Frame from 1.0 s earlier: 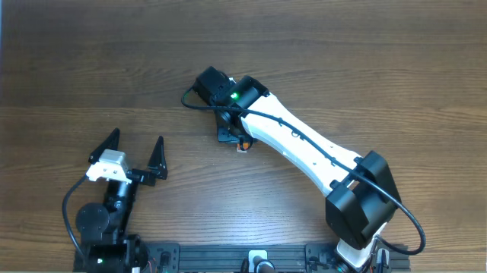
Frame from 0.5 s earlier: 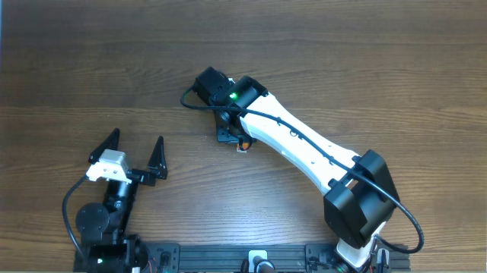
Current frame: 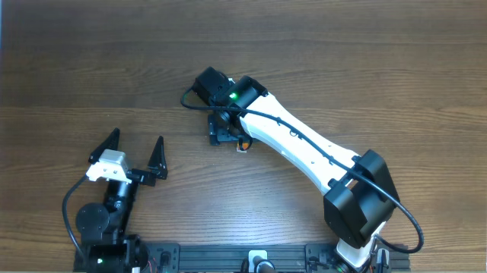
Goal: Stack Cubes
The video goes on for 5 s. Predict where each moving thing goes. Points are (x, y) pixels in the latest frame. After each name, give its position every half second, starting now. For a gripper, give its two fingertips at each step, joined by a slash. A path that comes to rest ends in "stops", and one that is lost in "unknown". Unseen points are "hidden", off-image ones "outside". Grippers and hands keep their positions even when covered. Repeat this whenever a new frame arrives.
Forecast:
robot's right gripper: (222, 136)/(259, 133) (237, 114)/(277, 110) (332, 113)/(379, 121) (354, 154)/(400, 159) (337, 153)/(382, 149) (328, 143)/(369, 139) stops

